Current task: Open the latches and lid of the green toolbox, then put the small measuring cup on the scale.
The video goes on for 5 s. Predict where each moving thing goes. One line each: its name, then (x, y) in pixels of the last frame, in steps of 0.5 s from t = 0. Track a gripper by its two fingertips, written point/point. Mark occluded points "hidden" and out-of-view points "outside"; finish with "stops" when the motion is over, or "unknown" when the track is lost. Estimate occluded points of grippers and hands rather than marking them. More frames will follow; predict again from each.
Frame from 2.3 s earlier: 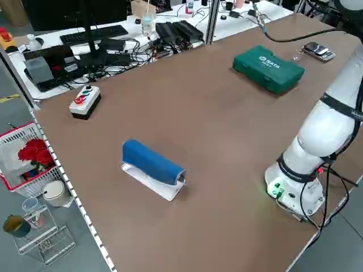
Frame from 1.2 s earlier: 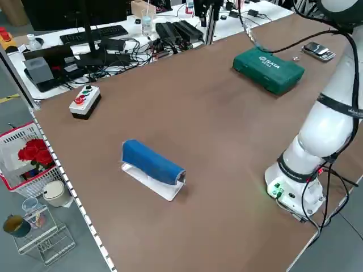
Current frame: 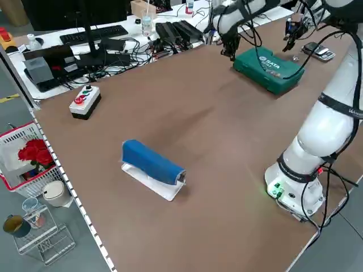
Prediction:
green toolbox: (268, 69) (268, 69) (268, 69) (268, 69) (269, 69) (269, 68) (270, 65) (270, 63) stops
left gripper: (232, 61)/(236, 58) (233, 64)/(237, 61) (234, 68)/(238, 65) (235, 70)/(239, 67) (236, 71)/(240, 68) (236, 71)/(240, 68) (235, 71)/(239, 68) (235, 71)/(239, 68) (236, 71)/(240, 68) (237, 71)/(242, 68) (239, 69)/(244, 66)
right gripper: (284, 50)/(288, 50) (281, 53)/(286, 53) (279, 57)/(284, 56) (277, 57)/(282, 58) (276, 55)/(281, 57) (275, 53)/(281, 55) (273, 47)/(280, 48) (274, 41)/(281, 43) (276, 37)/(283, 39) (277, 33)/(284, 36) (278, 32)/(284, 34)

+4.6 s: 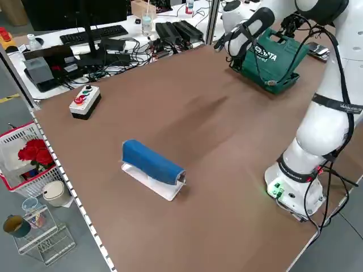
green toolbox: (271, 62) (269, 62) (268, 62) (266, 63) (264, 66) (263, 68) (263, 69) (263, 71) stops
left gripper: (237, 71)/(242, 68) (239, 69)/(245, 65) (241, 66)/(248, 63) (242, 65)/(249, 62) (242, 64)/(249, 61) (241, 65)/(248, 62) (238, 69)/(244, 66) (234, 73)/(241, 69) (231, 76)/(238, 73) (228, 79)/(235, 75) (227, 81)/(233, 78)

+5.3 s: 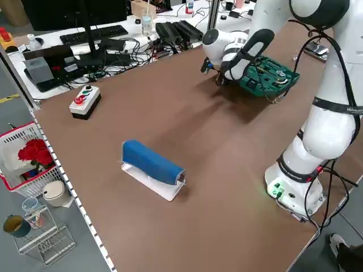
green toolbox: (260, 73) (258, 76) (255, 78) (253, 80) stops
left gripper: (226, 82)/(233, 79) (225, 87)/(232, 83) (224, 91)/(231, 87) (223, 95)/(229, 91) (219, 96)/(226, 93) (210, 92)/(218, 90) (206, 70)/(214, 69) (202, 43)/(210, 42) (192, 14)/(209, 7) (188, 7)/(207, 6) (186, 2)/(205, 5)
right gripper: outside outside outside outside (294, 46)/(298, 48) (293, 50)/(297, 51) (293, 52)/(298, 53) stops

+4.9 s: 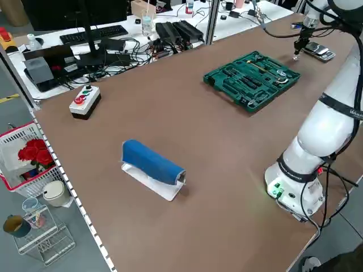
small clear measuring cup: (297, 56) (297, 53) (298, 51) (306, 41) (313, 39) (316, 43) stops
right gripper: (294, 54)/(298, 55) (295, 51)/(299, 52) (296, 48)/(300, 49) (305, 38)/(309, 39) (312, 35)/(316, 36) (316, 40)/(319, 41) (316, 42)/(320, 43) (316, 43)/(320, 44) (316, 40)/(321, 41) outside outside

